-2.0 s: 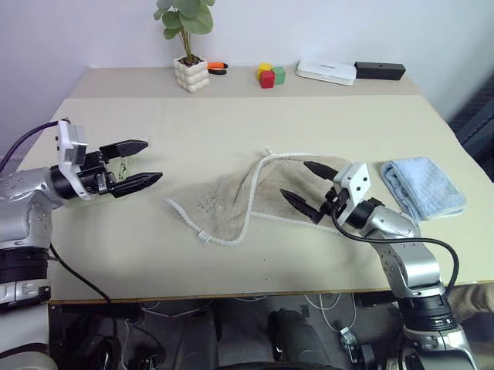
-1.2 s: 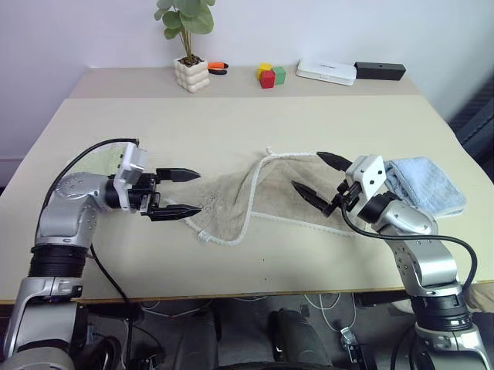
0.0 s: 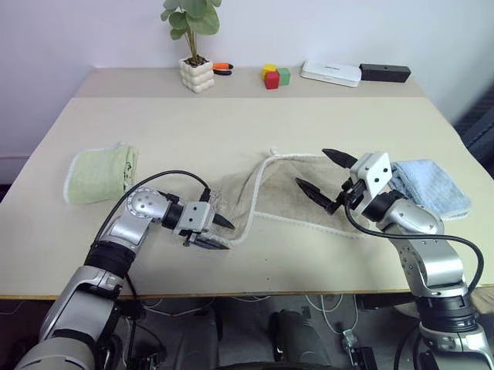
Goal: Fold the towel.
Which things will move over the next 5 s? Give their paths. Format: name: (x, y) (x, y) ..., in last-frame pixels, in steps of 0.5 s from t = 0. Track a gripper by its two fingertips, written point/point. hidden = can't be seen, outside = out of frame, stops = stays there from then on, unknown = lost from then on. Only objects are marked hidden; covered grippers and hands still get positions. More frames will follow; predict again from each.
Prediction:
beige towel: (276, 197) (272, 200) (268, 203) (266, 205) (266, 204) (263, 200) (259, 165) (254, 124) (249, 155) (249, 200) (251, 202)
left gripper: (235, 228)/(230, 248) (223, 236)/(220, 251) (210, 245)/(209, 254) (202, 251)/(202, 257) (203, 251)/(203, 256) (196, 222)/(198, 225) (173, 153)/(176, 156) (159, 98)/(162, 101) (155, 134)/(159, 137) (154, 184)/(158, 188) (157, 185)/(160, 189)
right gripper: (322, 150)/(296, 178) (328, 151)/(303, 172) (335, 153)/(310, 165) (333, 154)/(312, 160) (320, 157)/(315, 160) (326, 155)/(323, 156) (342, 125)/(339, 127) (358, 91)/(354, 93) (349, 141)/(345, 143) (340, 198)/(336, 202) (343, 185)/(332, 203)

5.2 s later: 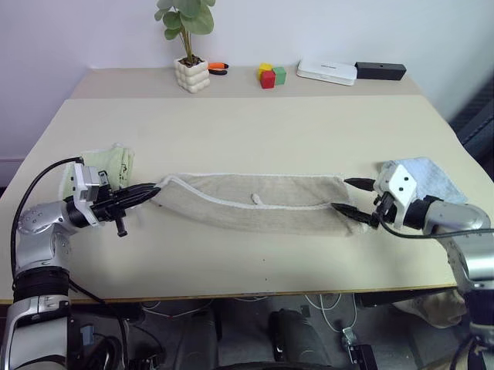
beige towel: (252, 203) (251, 203) (250, 203) (247, 203) (246, 203) (246, 203) (249, 188) (250, 168) (244, 177) (241, 183) (244, 194)
left gripper: (157, 185)/(161, 189) (157, 185)/(161, 188) (155, 185)/(158, 188) (156, 198)/(160, 212) (162, 206)/(168, 236) (171, 208)/(177, 227) (169, 182)/(173, 183) (166, 139)/(170, 140) (156, 167)/(160, 168) (150, 187)/(154, 188) (154, 187)/(158, 187)
right gripper: (343, 180)/(330, 203) (344, 189)/(334, 206) (343, 201)/(335, 210) (340, 208)/(334, 213) (338, 208)/(332, 213) (337, 207)/(332, 212) (340, 175)/(335, 179) (343, 138)/(339, 142) (341, 168)/(337, 172) (344, 189)/(340, 193) (345, 179)/(340, 183)

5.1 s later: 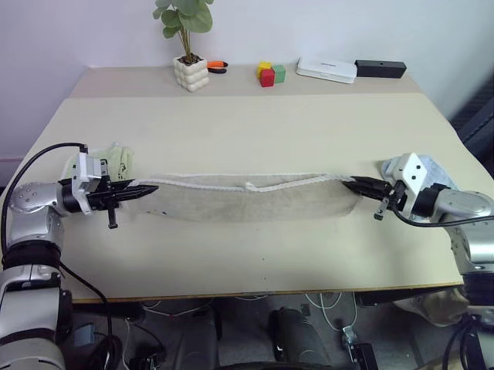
left gripper: (155, 187)/(159, 187) (159, 179)/(164, 180) (163, 177)/(168, 177) (163, 176)/(168, 177) (156, 168)/(172, 182) (159, 156)/(169, 167) (188, 141)/(193, 144) (202, 142)/(205, 140) (181, 164)/(184, 161) (163, 166)/(167, 164) (190, 153)/(209, 155)
right gripper: (345, 177)/(340, 181) (341, 172)/(336, 176) (337, 168)/(332, 172) (335, 167)/(331, 171) (335, 165)/(328, 175) (339, 157)/(326, 175) (304, 150)/(295, 158) (286, 153)/(281, 153) (310, 168)/(305, 170) (322, 168)/(316, 170) (344, 151)/(319, 154)

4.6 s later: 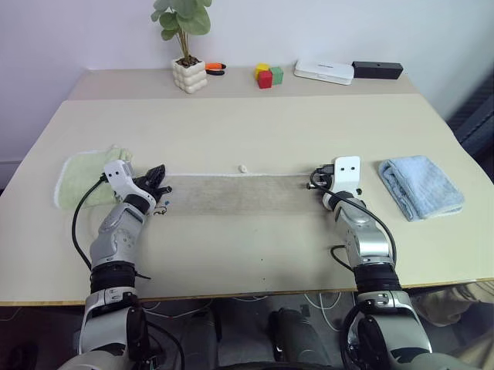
beige towel: (239, 193) (239, 193) (239, 193) (237, 193) (236, 193) (236, 193) (250, 191) (257, 192) (252, 192) (246, 193) (244, 194)
left gripper: (161, 166)/(164, 164) (198, 150)/(220, 153) (200, 152)/(205, 180) (185, 154)/(187, 181) (183, 157)/(185, 183) (184, 157)/(187, 183) (182, 156)/(186, 182) stops
right gripper: (323, 167)/(317, 170) (349, 146)/(320, 150) (341, 180)/(337, 172) (344, 215)/(338, 191) (339, 218)/(334, 191) (333, 207)/(331, 190) (348, 195)/(346, 190) (341, 177)/(339, 175) (302, 183)/(299, 183) (279, 190)/(275, 193) (284, 170)/(277, 173)

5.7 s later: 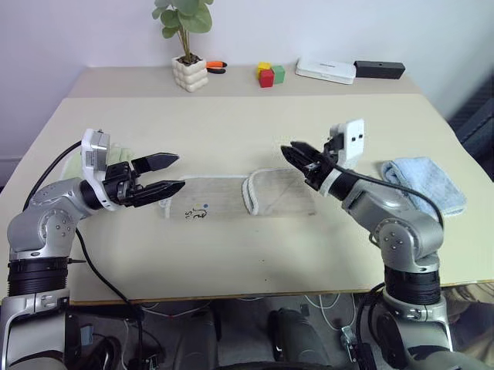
beige towel: (242, 195) (240, 195) (240, 196) (242, 195) (244, 195) (246, 195) (248, 195) (250, 194) (266, 191) (270, 192) (274, 192)
left gripper: (179, 157)/(185, 183) (181, 155)/(188, 181) (181, 160)/(189, 178) (174, 180)/(181, 170) (174, 194)/(180, 177) (174, 209)/(179, 185) (179, 214)/(182, 191) (185, 193)/(188, 187) (229, 166)/(233, 164) (260, 174)/(270, 178) (290, 183)/(307, 192)
right gripper: (291, 143)/(281, 146) (277, 162)/(273, 163) (266, 172)/(259, 178) (282, 146)/(257, 173) (285, 149)/(263, 176) (288, 151)/(268, 180) (291, 152)/(272, 183) (301, 159)/(283, 190) (326, 171)/(313, 205) (337, 172)/(320, 206) (347, 173)/(328, 207)

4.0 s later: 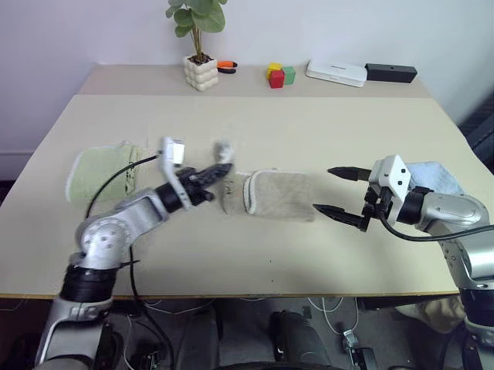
beige towel: (266, 191) (270, 192) (274, 192) stops
left gripper: (229, 166)/(233, 164) (260, 174)/(270, 178) (290, 183)/(307, 192) (300, 174)/(316, 182) (269, 149)/(274, 146) (259, 161)/(263, 159) (259, 166)/(263, 163) (258, 156)/(262, 153) (261, 168)/(265, 165) (251, 167)/(258, 165) (233, 159)/(253, 162)
right gripper: (326, 171)/(313, 205) (337, 172)/(320, 206) (347, 173)/(328, 207) (344, 162)/(325, 190) (310, 152)/(301, 159) (309, 161)/(300, 168) (307, 162)/(294, 173) (293, 132)/(287, 131) (288, 166)/(283, 167) (310, 167)/(301, 169) (316, 165)/(293, 166)

